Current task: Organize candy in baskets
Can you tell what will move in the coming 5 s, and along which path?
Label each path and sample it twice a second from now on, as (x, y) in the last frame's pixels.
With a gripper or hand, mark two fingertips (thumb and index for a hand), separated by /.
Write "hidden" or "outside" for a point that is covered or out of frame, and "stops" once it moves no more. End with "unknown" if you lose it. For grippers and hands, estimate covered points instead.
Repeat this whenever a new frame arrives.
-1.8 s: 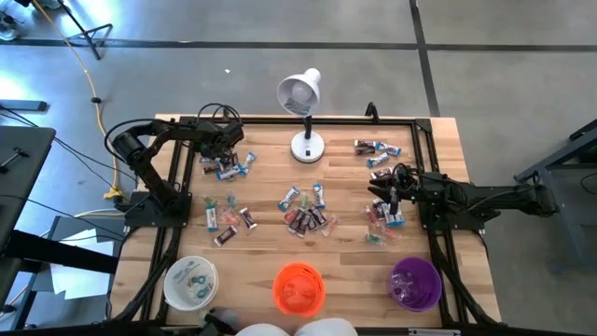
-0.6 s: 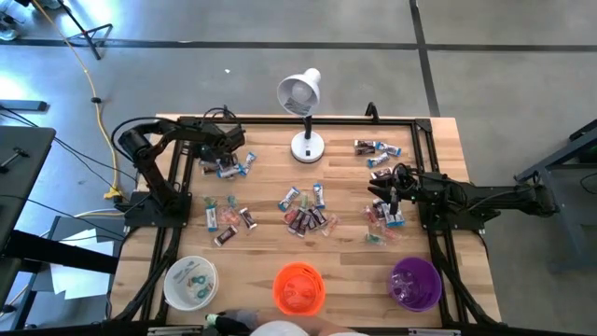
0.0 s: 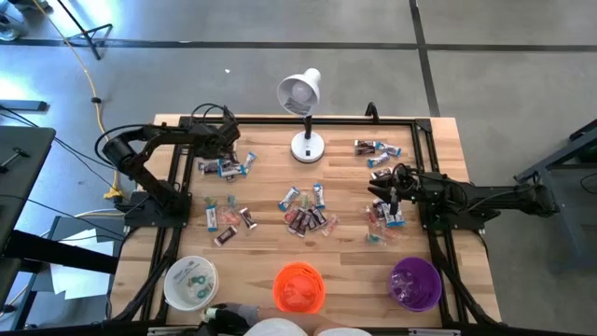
white plastic basket: (191, 284) (191, 284) (191, 284) (191, 284) (191, 283) (191, 283) (191, 280) (192, 273) (192, 266) (207, 258) (211, 258)
gloved human hand: (204, 312)/(212, 306) (195, 318)/(203, 311) (196, 315)/(205, 307) (200, 309)/(209, 303) (201, 306)/(209, 304) (202, 304)/(209, 303) (204, 298)/(213, 296) (206, 286)/(214, 284) (207, 273)/(216, 271) (220, 269)/(229, 267) (223, 270)/(233, 267)
robot's left gripper: (203, 152)/(207, 152) (205, 148)/(209, 148) (214, 142)/(218, 141) (220, 135)/(224, 136) (219, 135)/(223, 136) (221, 134)/(227, 135) (225, 137)/(232, 138) (227, 137)/(236, 139) (227, 131)/(236, 133) (223, 130)/(232, 134) (225, 138)/(232, 142)

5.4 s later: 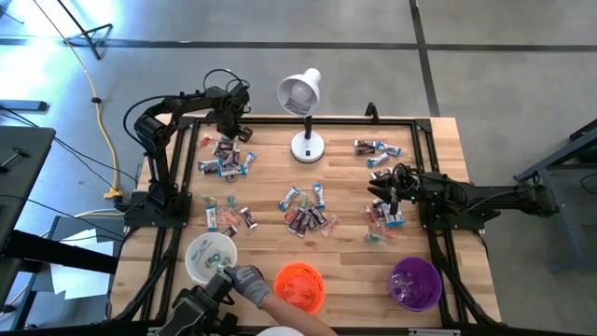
green wrapped candy: (223, 139) (225, 143) hidden hidden hidden hidden (209, 259) (210, 267) stops
gloved human hand: (223, 270)/(233, 267) (220, 274)/(230, 272) (217, 281)/(228, 279) outside outside outside outside outside outside outside outside
robot's left gripper: (229, 140)/(230, 141) (232, 134)/(232, 134) (219, 126)/(220, 126) (205, 157)/(205, 157) (199, 194)/(199, 194) (212, 232)/(212, 232) (215, 258)/(216, 259) (215, 253)/(218, 255) (223, 187)/(227, 189) (215, 157)/(219, 159) (208, 145)/(212, 147)

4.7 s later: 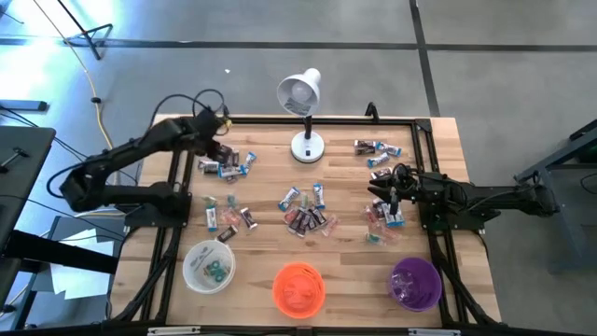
robot's left gripper: (212, 149)/(216, 150) (209, 147)/(213, 149) (224, 135)/(229, 136) (221, 134)/(227, 137) (216, 127)/(222, 129) (210, 129)/(216, 133) (212, 134)/(217, 137) (210, 132)/(215, 135) (208, 131)/(214, 133) (203, 136)/(209, 138) (204, 135)/(210, 138)

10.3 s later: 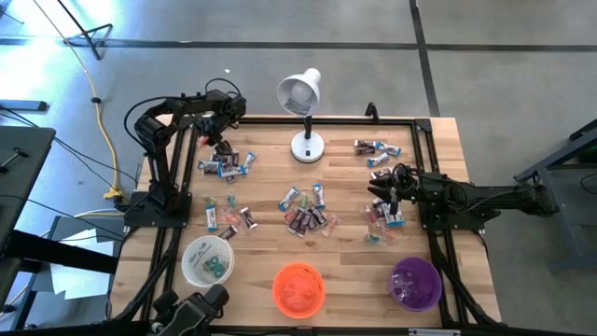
red wrapped candy: (206, 140) hidden hidden hidden hidden hidden hidden hidden hidden (217, 259) (217, 259)
robot's left gripper: (200, 138)/(204, 143) (200, 143)/(204, 148) (204, 147)/(204, 147) (207, 147)/(207, 147) (222, 143)/(222, 143) (235, 173)/(235, 173) (198, 236)/(198, 236) (192, 251)/(192, 251) (196, 257)/(199, 261) (201, 259)/(201, 260) (221, 224)/(221, 224)

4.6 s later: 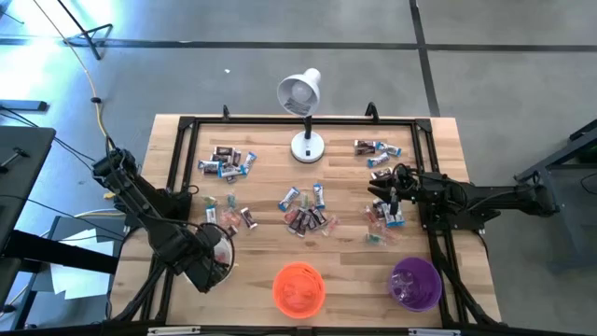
robot's left gripper: (203, 259)/(203, 259) (224, 216)/(224, 216) (228, 192)/(228, 192) (228, 198)/(231, 199) (232, 195)/(236, 197) (231, 199)/(236, 200) (228, 202)/(236, 203) (230, 202)/(237, 202) (237, 204)/(238, 204) (230, 218)/(231, 218) (215, 250)/(217, 251)

